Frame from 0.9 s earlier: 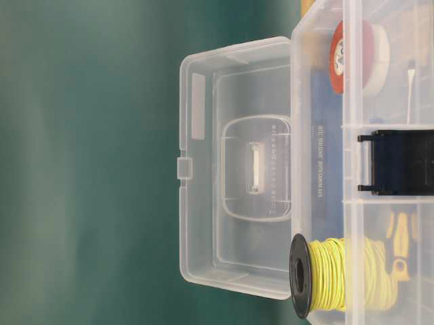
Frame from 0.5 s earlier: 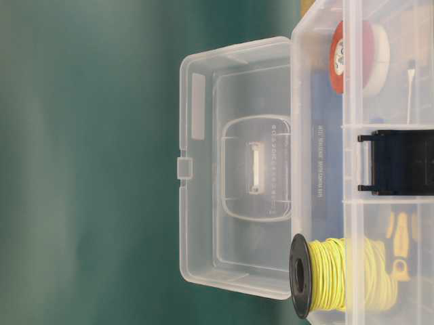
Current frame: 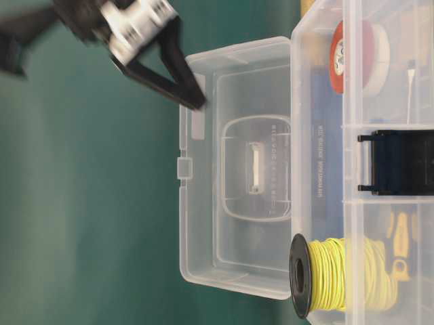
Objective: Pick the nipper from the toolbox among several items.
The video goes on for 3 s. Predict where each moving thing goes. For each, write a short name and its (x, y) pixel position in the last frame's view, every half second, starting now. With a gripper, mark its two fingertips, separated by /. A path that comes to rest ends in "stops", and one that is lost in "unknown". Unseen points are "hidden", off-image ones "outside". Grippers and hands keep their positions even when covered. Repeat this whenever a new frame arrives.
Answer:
blue-handled nipper pliers: (377, 166) (377, 166) (377, 166) (312, 161) (205, 153) (386, 158) hidden
black robot gripper: (203, 106)/(197, 108) (335, 161)/(331, 161) (370, 167)/(358, 166) (317, 157)/(304, 156) (207, 138)/(199, 138) (396, 131)/(381, 133) outside

